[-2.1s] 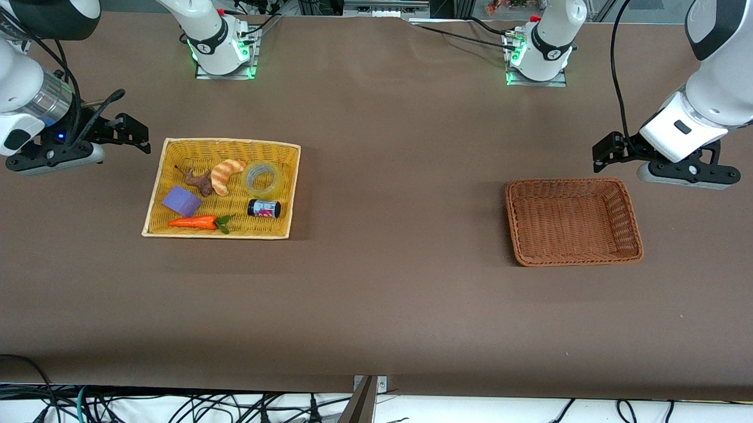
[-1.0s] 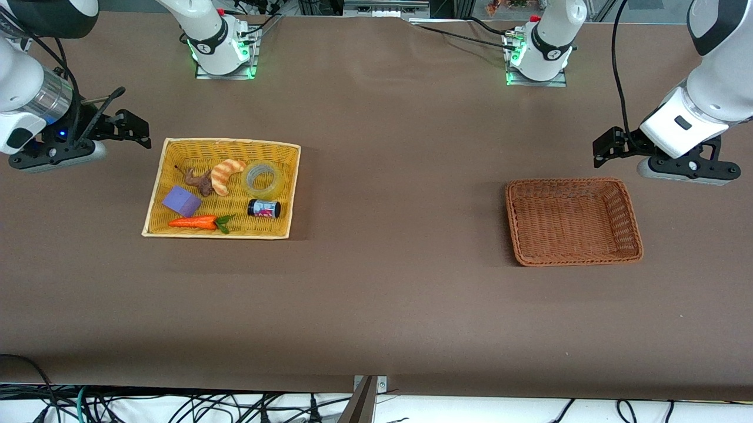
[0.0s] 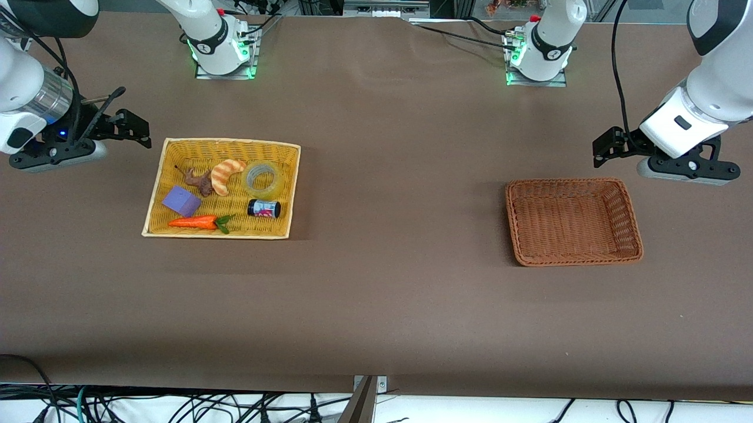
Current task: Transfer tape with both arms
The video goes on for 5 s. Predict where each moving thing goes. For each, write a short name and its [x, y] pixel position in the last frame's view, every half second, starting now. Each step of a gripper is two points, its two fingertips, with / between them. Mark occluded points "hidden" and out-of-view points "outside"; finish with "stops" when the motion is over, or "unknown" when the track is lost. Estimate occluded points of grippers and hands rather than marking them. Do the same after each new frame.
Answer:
yellow tape roll: [261, 179] [261, 179] [261, 179] [261, 179] [261, 179] [261, 179] [263, 179] [265, 180] [275, 178] [317, 171] [387, 172]
robot's right gripper: [112, 157]/[153, 148] [112, 157]/[153, 147] [118, 158]/[159, 148] [161, 176]/[199, 169] [211, 184]/[243, 179] [232, 182]/[261, 178] [237, 184]/[261, 181] [247, 183]/[254, 183] [250, 181]/[257, 180] [292, 174]/[300, 173] [374, 171]/[381, 171]

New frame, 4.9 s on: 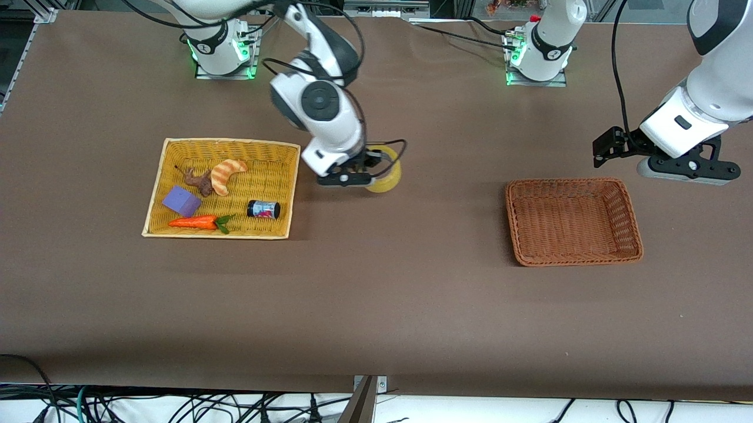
yellow tape roll: [380, 169] [406, 181] [407, 184] [407, 184] [407, 184] [407, 184] [407, 184] [407, 184] [407, 184] [407, 184] hidden
robot's left gripper: [598, 163]/[645, 168] [598, 163]/[645, 168] [598, 163]/[645, 168] [585, 155]/[631, 165] [493, 144]/[531, 164] [424, 171]/[451, 193] [414, 175]/[435, 198] [409, 182]/[427, 206] [409, 189]/[422, 206] [418, 194]/[423, 199] [482, 166]/[490, 170]
robot's right gripper: [357, 170]/[364, 169] [390, 179]/[397, 179] [386, 182]/[405, 183] [346, 189]/[379, 192] [250, 171]/[290, 168] [144, 163]/[188, 153] [121, 154]/[165, 145] [112, 154]/[156, 146] [104, 156]/[148, 147] stops

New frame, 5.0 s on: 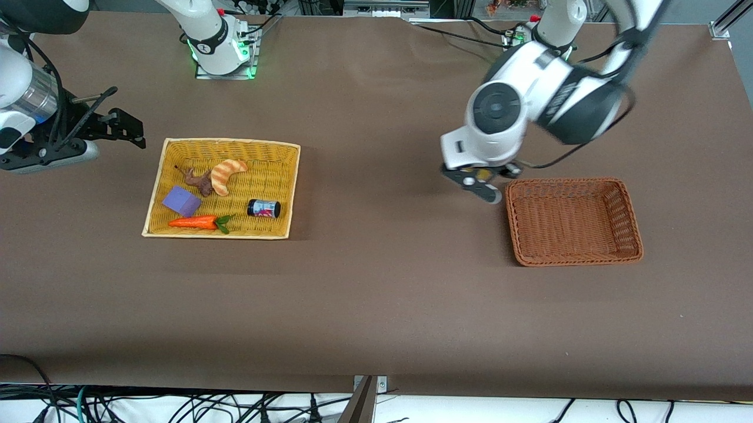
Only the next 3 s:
yellow tape roll: hidden [582, 206] [555, 224] stops
robot's left gripper: [485, 165]/[493, 170] [597, 211]/[606, 215] [569, 230]/[578, 236] [577, 228]/[611, 246] [612, 195]/[659, 210] [606, 192]/[651, 195] [606, 172]/[652, 176]

